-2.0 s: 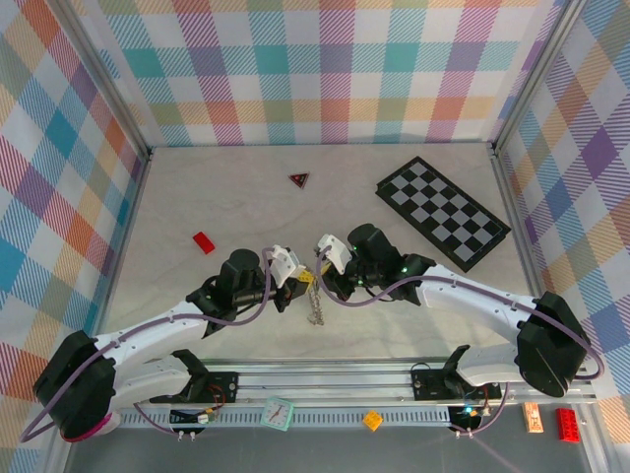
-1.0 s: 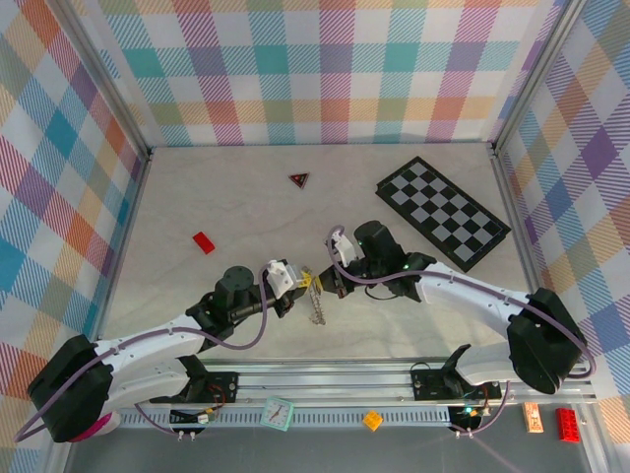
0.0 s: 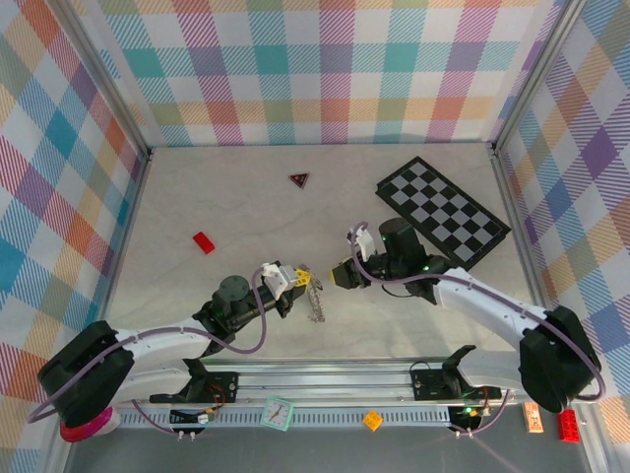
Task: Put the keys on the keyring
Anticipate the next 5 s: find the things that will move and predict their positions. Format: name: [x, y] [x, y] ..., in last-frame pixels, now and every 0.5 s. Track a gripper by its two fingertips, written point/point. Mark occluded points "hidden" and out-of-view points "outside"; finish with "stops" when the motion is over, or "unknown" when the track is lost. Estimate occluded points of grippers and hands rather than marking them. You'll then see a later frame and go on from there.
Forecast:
large metal keyring with small rings: [312, 294] [317, 295] [317, 296] [317, 297] [316, 297] [318, 299] [320, 301] stops
robot's left gripper: [310, 276]/[310, 276] [317, 278]/[317, 278] [319, 280]/[319, 280] [315, 276]/[318, 282] [317, 280]/[320, 287] [317, 287]/[318, 290] stops
robot's right gripper: [329, 275]/[337, 269] [325, 285]/[327, 275] [322, 284]/[322, 279] [321, 281]/[321, 281] [322, 283]/[322, 283] [321, 289]/[321, 289] [330, 289]/[331, 274] [330, 289]/[331, 278] [328, 288]/[328, 285] [328, 289]/[328, 289] [328, 295]/[329, 287]

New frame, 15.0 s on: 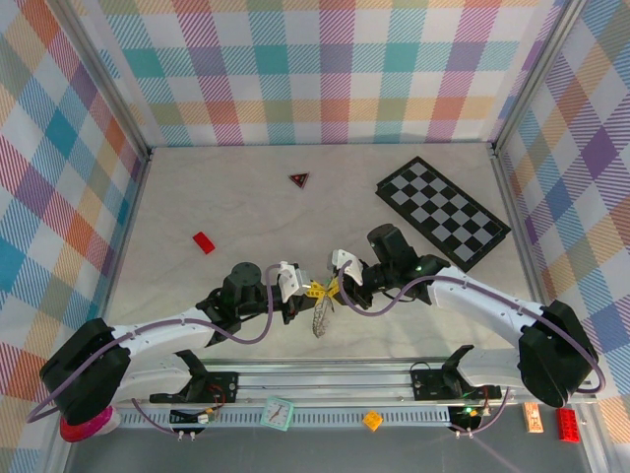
robot's right gripper: [328, 296]/[328, 293] [329, 295]/[329, 295] [329, 295]/[329, 295] [330, 297]/[330, 297] [334, 301]/[335, 291] [329, 292]/[329, 290] [329, 289]/[329, 289] [328, 296]/[328, 296] [329, 300]/[329, 288] [337, 307]/[340, 296] [328, 311]/[332, 299]

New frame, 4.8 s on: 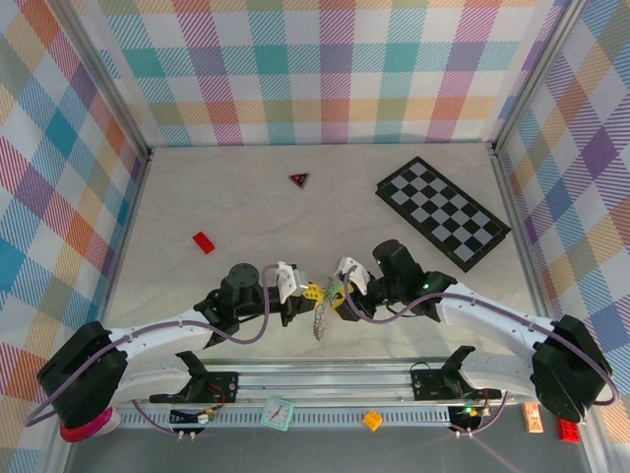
large metal keyring with small rings: [322, 307] [322, 303] [323, 301] [324, 301] [323, 302] [321, 303] [321, 295] [293, 290] [281, 286] [305, 281] [319, 278]
key with green tag: [335, 292] [331, 290] [330, 291] [329, 291] [330, 290] [330, 290] hidden [243, 303] [257, 288] [284, 261] [293, 252]
robot's left gripper: [324, 295]/[324, 295] [324, 290]/[324, 290] [324, 288]/[324, 288] [324, 287]/[324, 287] [323, 289]/[323, 289] [320, 291]/[320, 291] [307, 271]/[315, 285] [214, 234]/[241, 237] [197, 239]/[226, 237] [201, 241]/[237, 239] [191, 243]/[230, 237]
robot's right gripper: [332, 309]/[335, 298] [326, 304]/[330, 293] [326, 298]/[330, 286] [327, 292]/[328, 291] [328, 290]/[328, 290] [331, 289]/[332, 289] [333, 280]/[333, 279] [290, 273]/[290, 272] [295, 268]/[295, 268] [344, 273]/[344, 273] [373, 279]/[375, 266]

